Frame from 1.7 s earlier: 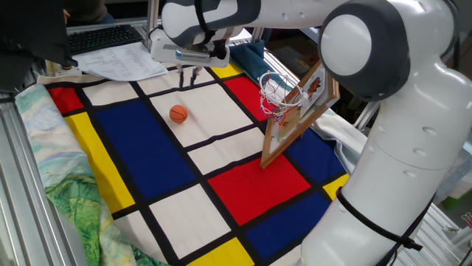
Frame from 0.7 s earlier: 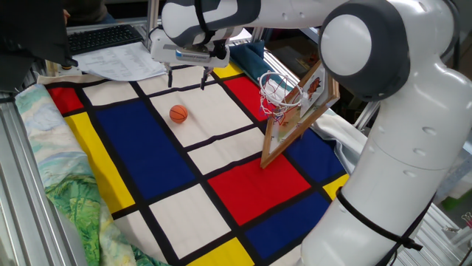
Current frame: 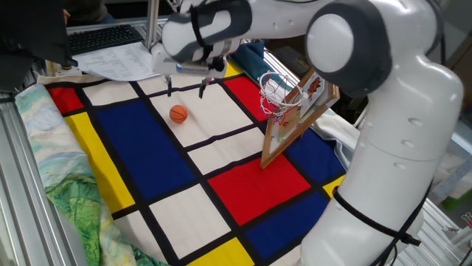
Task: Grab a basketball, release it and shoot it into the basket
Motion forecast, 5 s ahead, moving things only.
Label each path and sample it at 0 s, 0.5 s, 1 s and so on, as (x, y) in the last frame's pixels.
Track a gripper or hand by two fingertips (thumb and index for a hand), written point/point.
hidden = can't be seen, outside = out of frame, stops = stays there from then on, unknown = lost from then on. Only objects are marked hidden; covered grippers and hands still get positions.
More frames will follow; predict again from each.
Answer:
gripper: (199, 97)/(171, 96) (196, 102)/(170, 102) (195, 103)/(169, 103) (194, 104)/(169, 104) (194, 106)/(169, 106) stops

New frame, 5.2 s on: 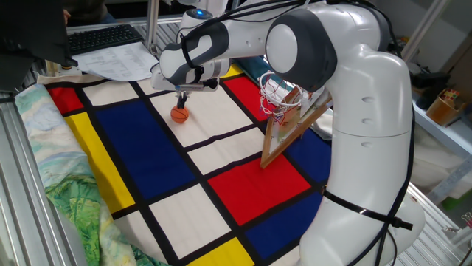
gripper: (193, 109)/(168, 109) (181, 108)/(181, 108) (181, 108)/(181, 108) (181, 108)/(181, 108) (181, 108)/(181, 108) (193, 110)/(169, 110) stops

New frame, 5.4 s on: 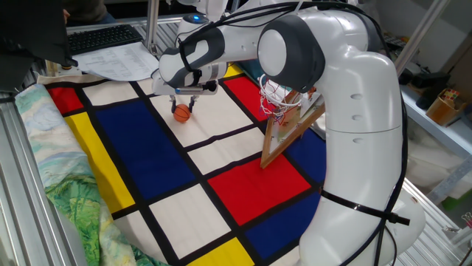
small orange basketball: (181, 113) (183, 110) (187, 102) (193, 93) (206, 87) (215, 84) (216, 84) (216, 84) (217, 83) (234, 78) (251, 73)
gripper: (193, 112)/(169, 113) (190, 109)/(177, 110) (194, 100)/(180, 100) (204, 90)/(190, 90) (217, 85)/(203, 85) (223, 83)/(209, 83) (223, 83)/(209, 84) (224, 84)/(209, 83) (224, 84)/(210, 82) (242, 77)/(228, 77) (264, 72)/(250, 72)

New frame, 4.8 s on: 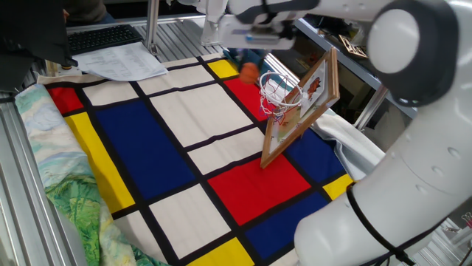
small orange basketball: (249, 73) (255, 72) (263, 71) (267, 71) (269, 70) (275, 69) (285, 73) (287, 78) (264, 83) (158, 97) (99, 77)
human hand: outside outside outside outside outside outside outside outside (71, 10)/(68, 20) (91, 30)/(85, 46) (111, 73)/(96, 78)
gripper: (256, 73)/(241, 73) (272, 71)/(258, 71) (274, 70)/(260, 71) (274, 70)/(260, 71) (275, 70)/(261, 70) (285, 68)/(270, 68) (292, 74)/(278, 75) (293, 78)/(280, 79) (293, 78)/(280, 79) (293, 78)/(280, 79) (299, 72)/(273, 76)

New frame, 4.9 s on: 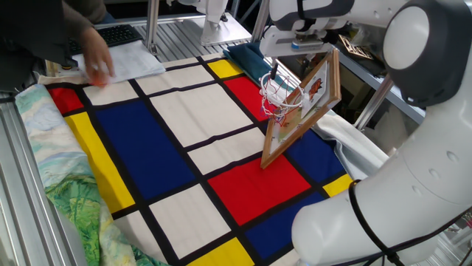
small orange basketball: (99, 78) (99, 73) (99, 68) (100, 63) (100, 59) (100, 54) (100, 51) stops
human hand: (113, 75)/(97, 80) (106, 65)/(92, 70) (98, 56)/(87, 61) (91, 46)/(83, 51) (84, 37)/(78, 41) (77, 27)/(74, 32) (72, 21)/(71, 26) stops
gripper: (299, 76)/(274, 79) (299, 68)/(273, 73) (298, 66)/(272, 71) (292, 68)/(265, 72) (292, 68)/(265, 72) (292, 68)/(265, 72) (271, 73)/(271, 73) (271, 74)/(271, 74) (269, 74)/(269, 74) (257, 80)/(257, 80) (245, 88)/(245, 88)

